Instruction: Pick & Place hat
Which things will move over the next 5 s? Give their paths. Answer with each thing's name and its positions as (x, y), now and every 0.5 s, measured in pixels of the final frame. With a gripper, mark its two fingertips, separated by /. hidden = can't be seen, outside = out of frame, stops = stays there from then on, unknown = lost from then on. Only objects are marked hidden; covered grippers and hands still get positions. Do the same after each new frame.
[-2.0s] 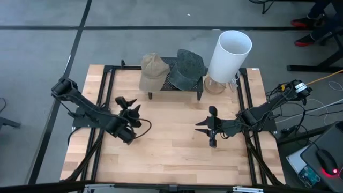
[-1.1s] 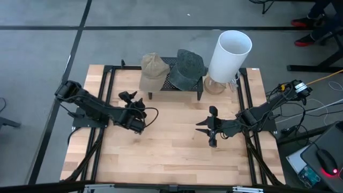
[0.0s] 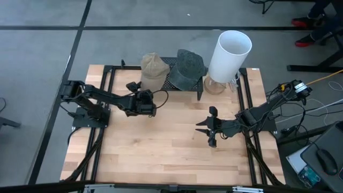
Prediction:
beige baseball cap: (154, 72) (156, 73) (158, 71) (159, 69) (159, 78) (159, 80) (158, 79) (157, 79) (157, 79) (157, 80) (160, 78)
robot's left gripper: (141, 82)/(146, 88) (145, 82)/(145, 83) (144, 80)/(144, 81) (144, 78)/(145, 78) (142, 83)/(143, 84) (143, 97)/(143, 98) (141, 91)/(142, 91) (145, 84)/(146, 85) (149, 81)/(150, 81) (138, 82)/(139, 83) (142, 82)/(143, 83)

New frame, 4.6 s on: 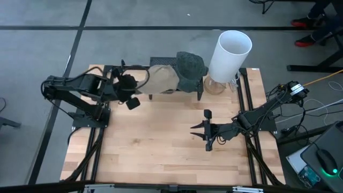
beige baseball cap: (157, 80) (161, 78) (165, 75) (167, 74) (167, 74) (168, 76) stops
robot's left gripper: (139, 83)/(139, 84) (144, 79)/(145, 80) (152, 79)/(153, 82) (155, 76)/(155, 77) (153, 82)/(154, 88) (151, 79)/(153, 88) (150, 85)/(152, 95) (148, 91)/(150, 100) (154, 96)/(155, 103) (156, 92)/(157, 98) (157, 96)/(157, 96)

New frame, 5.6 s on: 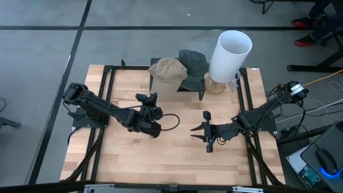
robot's left gripper: (157, 94)/(157, 94) (154, 86)/(154, 86) (158, 88)/(158, 88) (157, 89)/(157, 89) (155, 89)/(156, 93) (154, 88)/(156, 94) (149, 87)/(152, 94) (150, 99)/(153, 106) (147, 115)/(148, 122) (144, 122)/(143, 129) (143, 123)/(141, 129)
robot's right gripper: (191, 136)/(191, 131) (191, 136)/(191, 131) (191, 136)/(191, 131) (191, 136)/(191, 131) (191, 136)/(191, 131) (191, 136)/(191, 131) (191, 136)/(191, 131) (192, 136)/(192, 132) (197, 142)/(195, 138) (209, 137)/(207, 133) (219, 135)/(216, 131)

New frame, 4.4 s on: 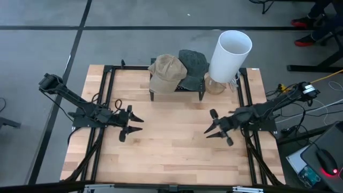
robot's left gripper: (144, 122)/(143, 129) (143, 123)/(141, 129) (143, 122)/(141, 129) (144, 112)/(143, 119) (142, 105)/(142, 111) stops
robot's right gripper: (205, 138)/(203, 135) (218, 135)/(215, 132) (219, 133)/(216, 129) (219, 130)/(217, 126) (218, 123)/(216, 120) (216, 119)/(215, 116) stops

